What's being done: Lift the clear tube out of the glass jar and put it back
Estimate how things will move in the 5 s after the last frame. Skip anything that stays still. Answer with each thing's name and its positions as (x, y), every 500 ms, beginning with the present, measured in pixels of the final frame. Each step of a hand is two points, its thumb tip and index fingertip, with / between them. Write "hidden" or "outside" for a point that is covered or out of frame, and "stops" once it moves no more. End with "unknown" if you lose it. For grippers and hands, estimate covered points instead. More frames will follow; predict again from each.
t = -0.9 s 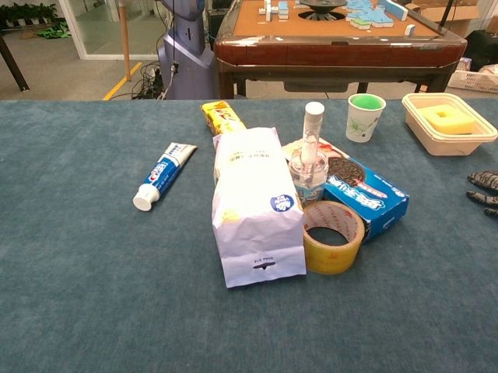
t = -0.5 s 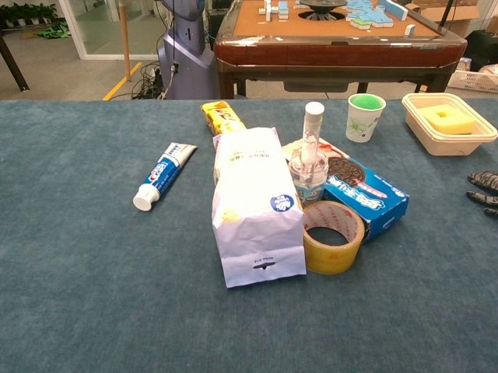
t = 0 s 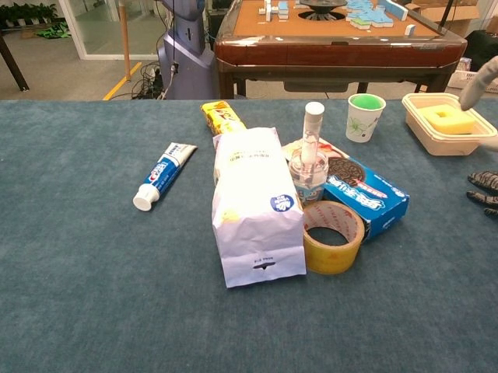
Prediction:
clear tube with white stopper: (310, 153) (310, 153) (310, 153) (310, 153) (309, 153) (309, 149) (310, 136) (354, 61) (413, 58) (410, 60) (409, 71)
five-fingered robot hand: (477, 141)/(463, 107) (367, 150)/(360, 128) (322, 157)/(321, 137) (311, 163)/(307, 144) (305, 165)/(299, 148) (306, 161)/(300, 146) (310, 152)/(303, 138) (356, 61)/(347, 58) (414, 64)/(405, 57) (414, 57)/(404, 55) (411, 70)/(402, 66)

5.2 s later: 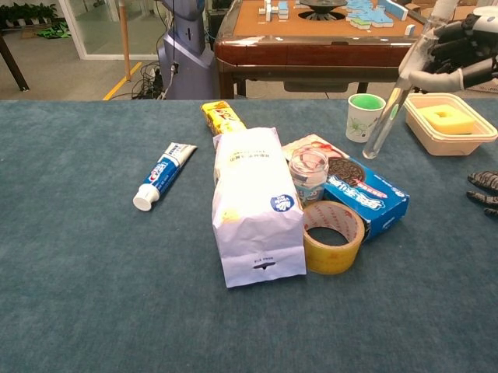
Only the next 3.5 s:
clear tube with white stopper: (409, 76) (411, 64) (406, 70) (364, 61) (338, 84) (324, 114) (326, 145) (326, 145)
five-fingered robot hand: (410, 77)/(401, 72) (416, 63)/(405, 59) (407, 73)/(399, 67) (371, 53)/(362, 51) (341, 81)/(333, 77) (324, 119)/(316, 111) (324, 144)/(308, 99) outside

